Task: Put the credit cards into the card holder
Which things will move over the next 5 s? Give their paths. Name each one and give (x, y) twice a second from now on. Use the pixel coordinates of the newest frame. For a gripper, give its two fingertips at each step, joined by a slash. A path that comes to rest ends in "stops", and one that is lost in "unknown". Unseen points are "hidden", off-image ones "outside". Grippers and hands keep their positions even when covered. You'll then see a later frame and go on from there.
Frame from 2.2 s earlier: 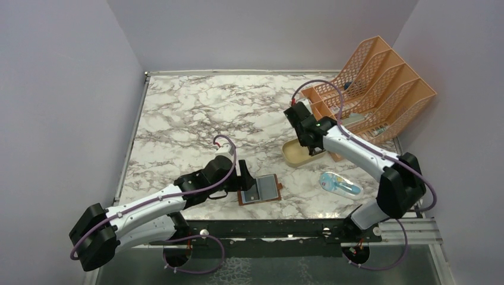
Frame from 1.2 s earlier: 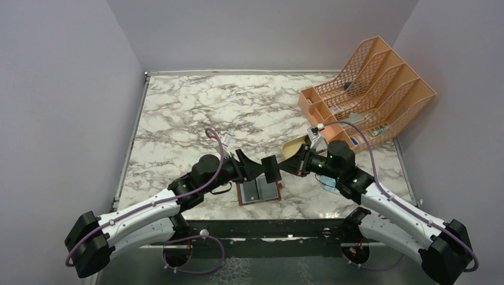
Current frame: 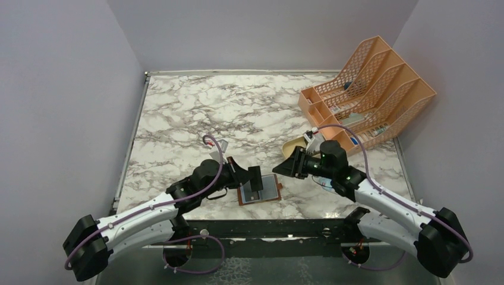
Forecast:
black credit card: (255, 179) (254, 183) (253, 187) stops
robot's left gripper: (253, 173)/(253, 173) (246, 173)/(246, 173) (252, 179)/(252, 179) (251, 185)/(251, 185) (250, 187)/(250, 187) (251, 185)/(251, 185) stops
robot's right gripper: (274, 170)/(278, 171) (272, 179)/(277, 180) (271, 186)/(276, 185) (271, 187)/(273, 187) (271, 187)/(273, 187) (271, 187)/(273, 187) (273, 191)/(276, 190) stops

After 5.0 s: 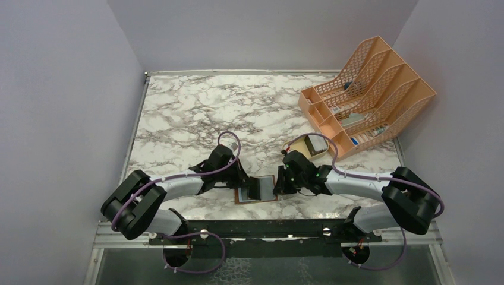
robot's left gripper: (253, 183)/(253, 183) (254, 183)/(254, 183) (251, 185)/(258, 183) (252, 188)/(260, 186) (256, 189)/(265, 187) (249, 185)/(259, 183) (248, 185)/(259, 183) (251, 186)/(262, 184) (255, 187)/(266, 185) stops

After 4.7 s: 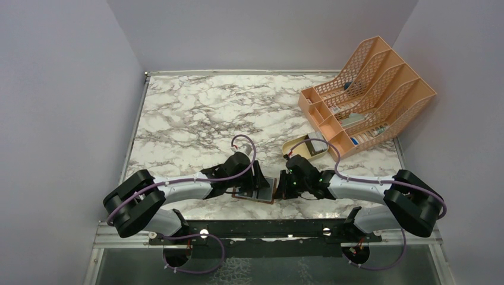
robot's left gripper: (259, 187)/(269, 185) (253, 184)/(266, 182) (237, 178)/(250, 174) (238, 182)/(250, 176) (239, 181)/(251, 176) (241, 181)/(252, 176) (245, 181)/(253, 176) (257, 187)/(266, 183) (253, 183)/(266, 180) (240, 177)/(259, 177) (237, 178)/(256, 179)
robot's right gripper: (274, 196)/(275, 196) (276, 196)/(279, 196) (264, 188)/(267, 188) (250, 188)/(253, 188) (254, 192)/(255, 192) (254, 192)/(255, 192) (255, 188)/(258, 188) (268, 165)/(272, 165) (278, 151)/(285, 149) (295, 143)/(305, 141) (307, 143)/(317, 140)

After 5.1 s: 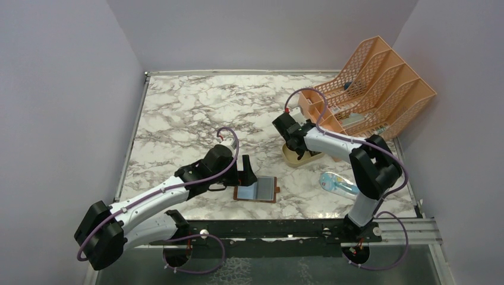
black credit card: hidden hidden hidden (313, 150) (288, 157) (274, 176) (272, 185) (270, 187) (268, 186) stops
robot's left gripper: (237, 178)/(256, 179) (237, 178)/(256, 179) (237, 179)/(256, 179) (237, 182)/(247, 181) (238, 185)/(239, 185) (241, 187)/(241, 187) (245, 191)/(245, 191) stops
robot's right gripper: (308, 143)/(318, 140) (312, 142)/(318, 139) (313, 138)/(314, 138) (306, 138)/(307, 137) (291, 153)/(292, 153) (278, 174)/(279, 174) (275, 181)/(275, 181) (274, 183)/(274, 183) (271, 185)/(272, 185) stops

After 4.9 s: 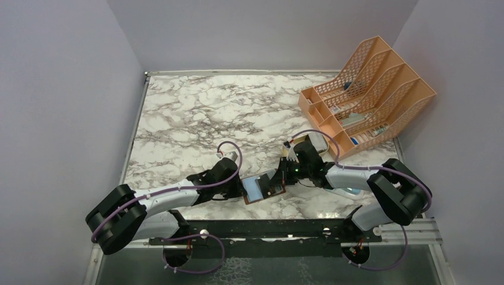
black credit card: (266, 186) (265, 183) (264, 183) (263, 184) (258, 185) (253, 187) stops
robot's left gripper: (246, 193)/(246, 193) (246, 192)/(246, 192) (246, 192)/(246, 192) (246, 192)/(246, 192) (246, 192)/(246, 192) (240, 189)/(240, 189) (230, 176)/(247, 176) (227, 172)/(248, 174) stops
robot's right gripper: (270, 183)/(270, 183) (268, 179)/(268, 179) (266, 180)/(267, 180) (263, 182)/(269, 182) (257, 187)/(261, 186) (258, 189)/(263, 188) (265, 165)/(273, 163) (295, 142)/(304, 139) (307, 139)/(315, 136) (312, 142)/(318, 139) (312, 139)/(315, 139)

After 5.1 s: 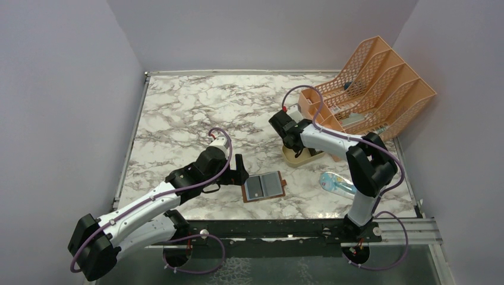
black credit card: (310, 145) (310, 146) (291, 153) (272, 161) (259, 167) (256, 170) (253, 174) (254, 178) (257, 182) (258, 186) (259, 187)
robot's left gripper: (227, 172)/(248, 174) (229, 173)/(249, 174) (241, 173)/(256, 171) (254, 169)/(261, 167) (257, 163)/(257, 163) (253, 167)/(253, 167) (250, 172)/(250, 172) (256, 177)/(256, 177) (257, 179)/(257, 179) (257, 183)/(257, 183) (257, 183)/(257, 183)
robot's right gripper: (312, 140)/(314, 139) (307, 140)/(308, 139) (291, 142)/(292, 142) (270, 164)/(270, 164) (268, 163)/(268, 164) (271, 162)/(275, 162) (278, 171)/(283, 171) (281, 183)/(285, 183) (281, 189)/(283, 189) stops

